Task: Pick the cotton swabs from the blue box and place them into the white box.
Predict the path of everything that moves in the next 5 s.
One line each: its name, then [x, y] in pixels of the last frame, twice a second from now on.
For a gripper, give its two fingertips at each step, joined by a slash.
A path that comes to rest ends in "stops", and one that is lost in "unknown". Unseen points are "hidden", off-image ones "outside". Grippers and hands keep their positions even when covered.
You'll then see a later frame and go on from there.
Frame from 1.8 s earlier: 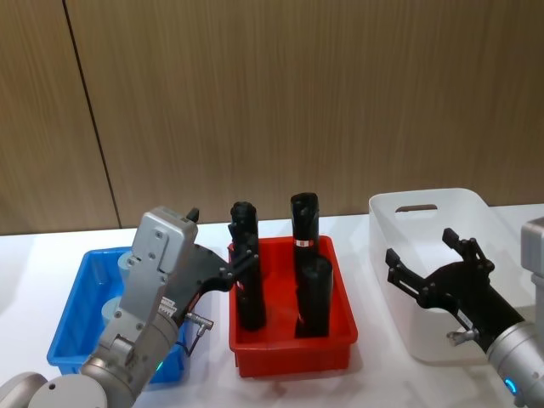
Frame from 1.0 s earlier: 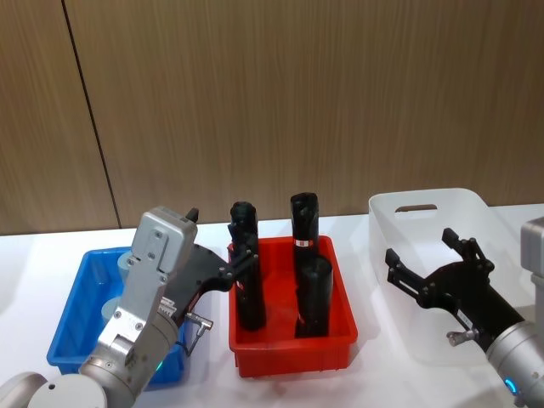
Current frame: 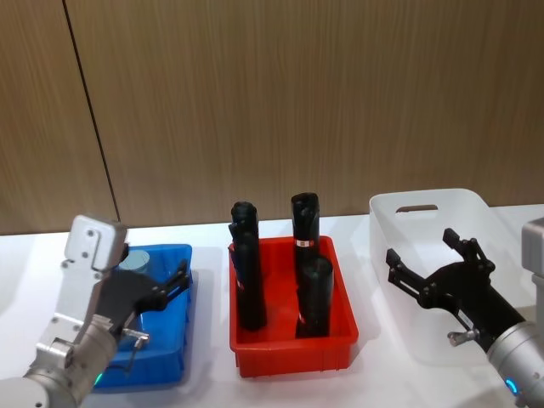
cotton swab jar with blue lid: [122, 324] [122, 324] [122, 324] [122, 324] [122, 324] [126, 323] [128, 310] [130, 290] [137, 269] [163, 266] [194, 267]
robot's left gripper: [126, 253]/[180, 269] [98, 289]/[152, 296] [87, 313]/[140, 316] [85, 316]/[136, 317] [96, 314]/[145, 315] [108, 313]/[148, 315] [115, 306]/[147, 308] [110, 274]/[144, 281] [120, 250]/[152, 263] [147, 243]/[175, 261] [182, 245]/[205, 269]

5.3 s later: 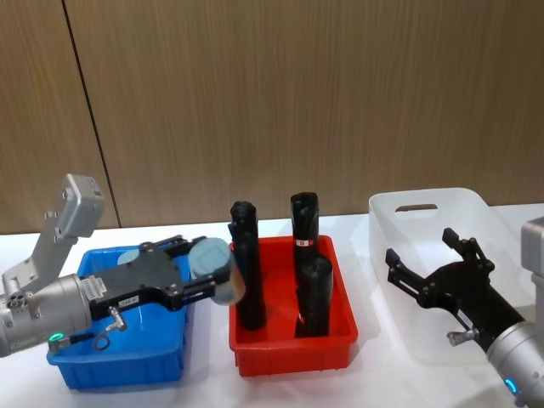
cotton swab jar with blue lid: [217, 271] [253, 281] [275, 288] [281, 291] stops
robot's left gripper: [207, 247]/[226, 275] [244, 254]/[257, 287] [266, 258]/[276, 295] [272, 260]/[281, 297] stops
robot's right gripper: [391, 251]/[446, 231] [391, 251]/[446, 231] [391, 251]/[446, 231] [386, 253]/[440, 231] [373, 265]/[421, 233] [367, 288]/[405, 247] [345, 315]/[373, 266] [305, 332]/[329, 278] [287, 330]/[310, 276] [278, 335]/[301, 280] [273, 332]/[296, 277]

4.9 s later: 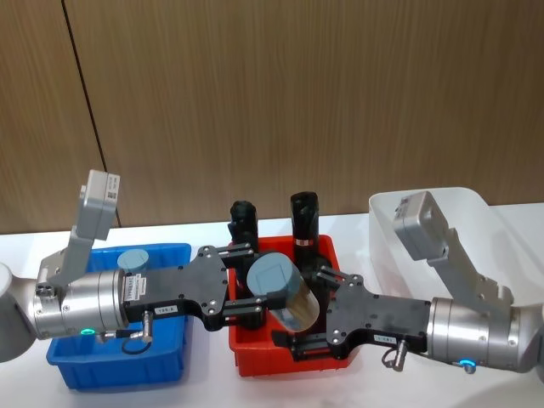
cotton swab jar with blue lid: [283, 292] [283, 292] [283, 291] [288, 288] [330, 266] [371, 244] [413, 222] [424, 238] [429, 260] [432, 277] [431, 277]
robot's left gripper: [275, 261]/[283, 298] [275, 261]/[283, 298] [275, 260]/[283, 298] [272, 252]/[283, 309] [272, 252]/[283, 309] [272, 252]/[283, 309] [272, 252]/[283, 309] [272, 252]/[283, 309] [272, 252]/[283, 309] [272, 251]/[285, 307] [272, 245]/[295, 295]
robot's right gripper: [273, 333]/[297, 278] [273, 323]/[293, 276] [275, 317]/[291, 280] [278, 315]/[293, 278] [305, 299]/[322, 265] [357, 267]/[377, 239] [401, 241]/[425, 220] [419, 249]/[443, 232] [422, 259]/[457, 238] [419, 260]/[457, 237] [404, 261]/[445, 238]

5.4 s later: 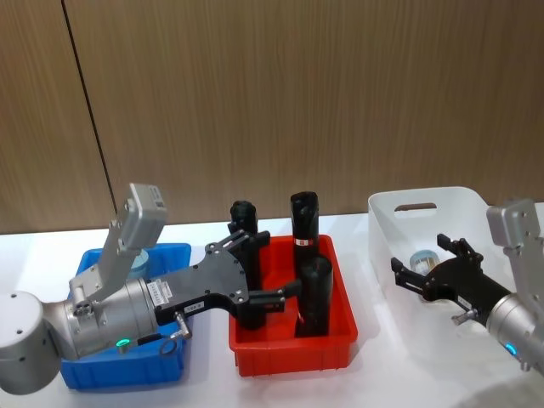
robot's left gripper: [268, 240]/[298, 287] [260, 234]/[296, 276] [247, 229]/[289, 267] [231, 224]/[278, 257] [210, 220]/[263, 248] [196, 217]/[252, 243] stops
robot's right gripper: [395, 260]/[439, 237] [389, 257]/[438, 235] [390, 251]/[444, 231] [391, 251]/[446, 231] [391, 251]/[446, 231] [391, 251]/[445, 231] [391, 251]/[445, 231] [386, 254]/[440, 233] [367, 269]/[414, 243] [342, 284]/[384, 256] [320, 295]/[358, 266]

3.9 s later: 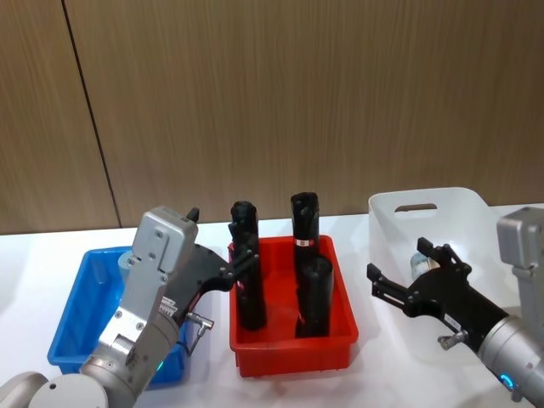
black garbage bag roll: [314, 298] [314, 298] [314, 298] [314, 298] [314, 298] [314, 298] [315, 295] [325, 268] [358, 216] [403, 184] [441, 186]
robot's right gripper: [371, 265]/[420, 240] [347, 280]/[390, 252] [324, 294]/[363, 265] [308, 293]/[345, 264] [296, 288]/[334, 261] [293, 283]/[321, 263] [296, 273]/[315, 259] [306, 244]/[326, 229] [341, 186]/[364, 172] [399, 144]/[424, 133] [433, 157]/[458, 148]

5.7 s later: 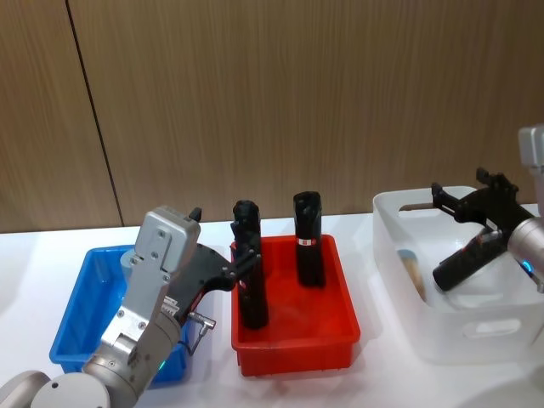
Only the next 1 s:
black garbage bag roll: [472, 259] [478, 271] [470, 298]

